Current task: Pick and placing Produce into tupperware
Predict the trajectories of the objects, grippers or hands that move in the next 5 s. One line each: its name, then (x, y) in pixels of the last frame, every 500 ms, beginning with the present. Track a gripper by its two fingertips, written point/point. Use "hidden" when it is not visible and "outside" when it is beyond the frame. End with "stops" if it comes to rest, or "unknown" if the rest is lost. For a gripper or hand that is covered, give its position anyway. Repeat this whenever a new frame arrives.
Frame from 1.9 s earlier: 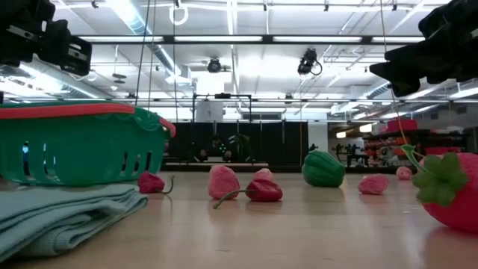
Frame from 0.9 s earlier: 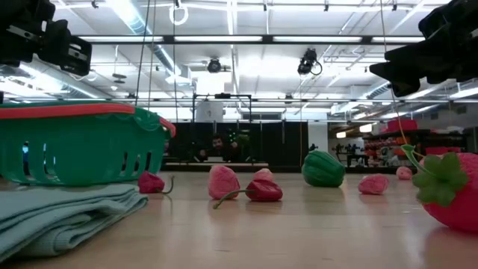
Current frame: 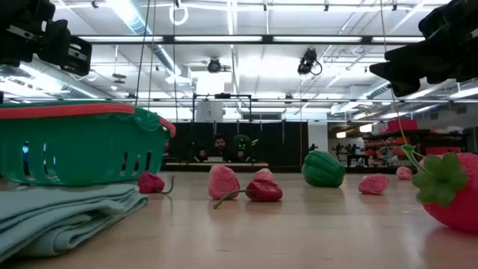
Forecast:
robot's left gripper: (64, 25)/(23, 6) (64, 25)/(23, 6) (64, 24)/(23, 8) (64, 19)/(24, 9) outside outside (118, 24)/(108, 9) stops
robot's right gripper: (385, 56)/(370, 68) (385, 56)/(370, 69) (385, 56)/(370, 69) (385, 56)/(370, 69) (384, 38)/(369, 57) (373, 21)/(365, 38) (384, 52)/(367, 66) (459, 122)/(425, 121) (470, 148)/(427, 143) (460, 166)/(418, 159) (466, 180)/(422, 173)

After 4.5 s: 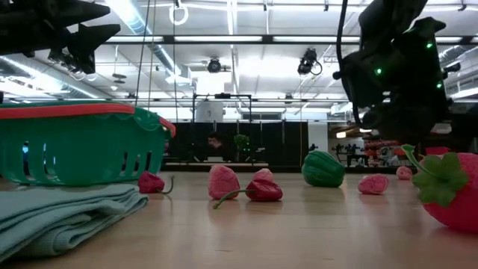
red strawberry: hidden hidden hidden hidden hidden (149, 52) hidden (107, 158) (107, 160) (122, 162) (125, 163)
robot's left gripper: (119, 27)/(109, 10) (119, 27)/(109, 10) (119, 27)/(109, 10) (119, 26)/(109, 10) (117, 15)/outside outside outside outside outside (204, 26)/(204, 18) (261, 90)/(254, 89)
robot's right gripper: (460, 166)/(418, 159) (466, 180)/(422, 173) (459, 179)/(426, 174) (408, 168)/(393, 161) (236, 7)/(240, 22) (133, 34)/(143, 49) (86, 102)/(103, 112) (145, 66)/(155, 78) (287, 39)/(292, 47) (351, 62)/(361, 74) (340, 72)/(350, 89)

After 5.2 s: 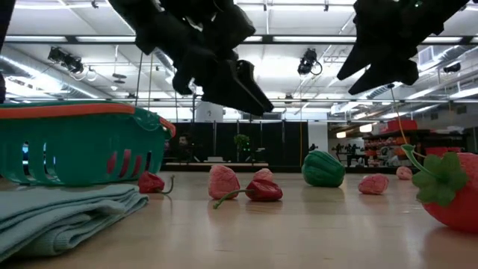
green bell pepper: (323, 169) (323, 169) (323, 169) (319, 169) (310, 169) (304, 169) (303, 169) (308, 169) (317, 169) (320, 169) (300, 169)
robot's left gripper: (273, 107)/(265, 111) (286, 109)/(280, 111) (286, 109)/(283, 109) (285, 110)/(284, 107) (284, 139)/(283, 139) (288, 139)/(287, 140) (291, 137)/(290, 137) (294, 163)/(299, 170) (318, 155)/(330, 162) (317, 171)/(331, 178) (316, 172)/(330, 176)
robot's right gripper: (338, 79)/(350, 94) (347, 110)/(360, 124) (359, 146)/(361, 147) (339, 153)/(339, 153) (336, 178)/(336, 178) (300, 172)/(300, 172) (298, 163)/(298, 164) (310, 158)/(310, 159) (345, 177)/(345, 177) (335, 183)/(335, 183) (327, 178)/(327, 178)

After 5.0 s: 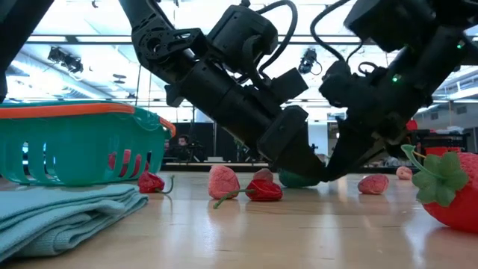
green bell pepper: (300, 169) (299, 160) (259, 133) (163, 79) (108, 93) hidden (67, 164) stops
robot's left gripper: (316, 172)/(330, 176) (317, 172)/(328, 175) (312, 118)/(322, 115) (190, 74)/(192, 68) (123, 129)/(124, 126) (134, 131)/(135, 127) (190, 42)/(190, 29) (207, 86)/(209, 76) (247, 137)/(253, 131) (258, 159)/(268, 156) (257, 160)/(266, 158)
robot's right gripper: (327, 178)/(327, 178) (332, 181)/(332, 181) (335, 183)/(335, 183) (343, 185)/(343, 185) (346, 185)/(347, 186) (341, 185)/(342, 186) (316, 183)/(321, 186) (345, 165)/(350, 163) (385, 153)/(397, 147) (400, 176)/(416, 170) (396, 183)/(413, 179)

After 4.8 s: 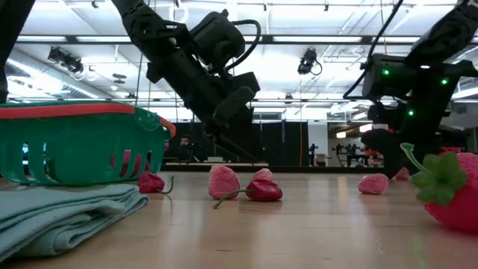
small pale pink strawberry: (402, 173) (399, 173) (383, 164) (357, 139) (330, 109) (295, 95) (230, 81) (138, 77) (109, 151) (106, 170) (105, 170)
robot's left gripper: (256, 160)/(266, 158) (257, 161)/(266, 157) (258, 162)/(267, 157) (253, 181)/(264, 182) (257, 180)/(269, 181) (228, 148)/(234, 145) (201, 4)/outside outside outside (194, 4)/outside (251, 111)/(253, 105)
robot's right gripper: (391, 180)/(408, 175) (396, 183)/(408, 180) (390, 178)/(394, 178) (343, 138)/(346, 139) (319, 110)/(323, 111) (310, 100)/(312, 102) (228, 77)/(231, 81) (121, 70)/(126, 74) (131, 99)/(143, 105) (286, 42)/(288, 49) (375, 71)/(383, 74)

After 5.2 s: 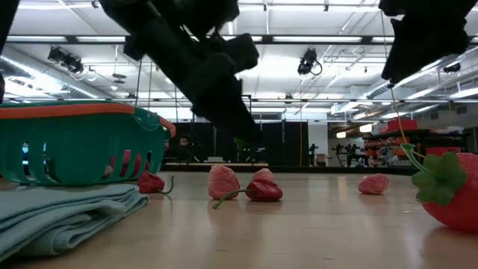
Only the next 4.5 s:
pink strawberry: (263, 178) (263, 178) hidden hidden hidden hidden hidden (89, 168) stops
robot's left gripper: (261, 144)/(264, 142) (261, 178)/(266, 183) (261, 181)/(265, 182) (245, 97)/(246, 96) (104, 94)/(104, 93) (108, 125)/(110, 120) (183, 42)/(179, 25) (174, 155)/(165, 154) (181, 135)/(167, 123) (160, 140)/(142, 132)

